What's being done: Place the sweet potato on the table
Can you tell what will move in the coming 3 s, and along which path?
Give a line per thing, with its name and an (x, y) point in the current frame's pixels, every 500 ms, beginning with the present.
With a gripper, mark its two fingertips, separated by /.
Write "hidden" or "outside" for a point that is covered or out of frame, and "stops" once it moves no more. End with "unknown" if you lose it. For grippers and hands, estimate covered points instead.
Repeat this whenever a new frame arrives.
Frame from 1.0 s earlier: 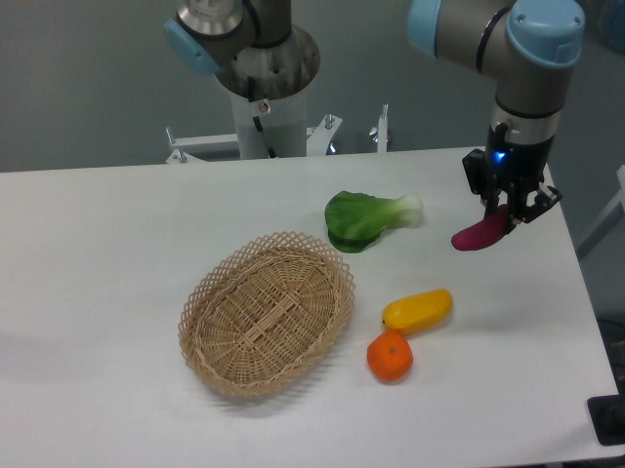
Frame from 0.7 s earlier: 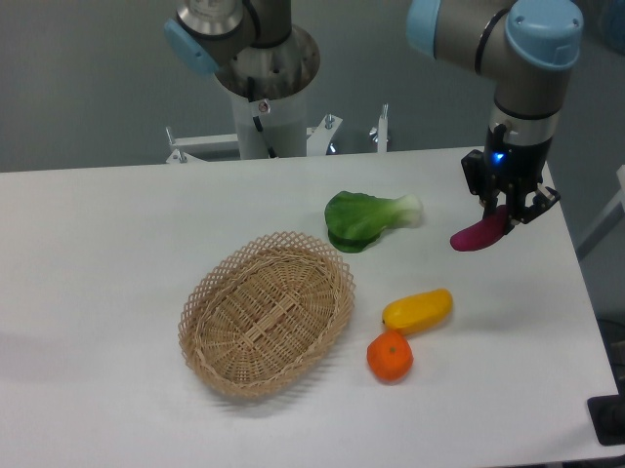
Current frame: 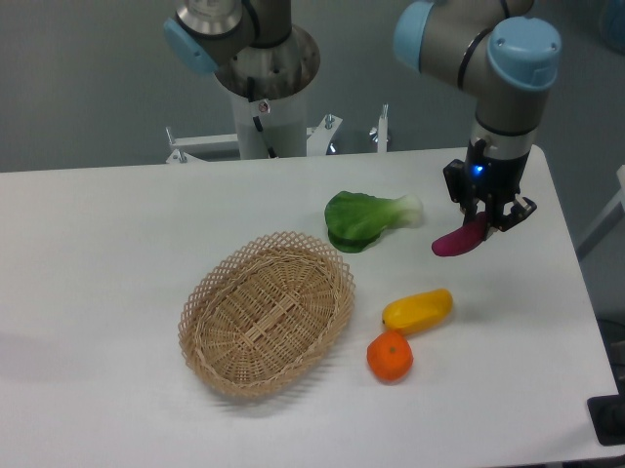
purple sweet potato: (460, 238) (458, 253) (464, 260) (471, 261) (476, 259) stops
gripper: (483, 233)/(471, 225) (479, 250)/(466, 243) (494, 260)/(484, 251) (496, 262)/(478, 246) (516, 263)/(475, 234) (560, 253)/(510, 229) (589, 226)/(536, 199)

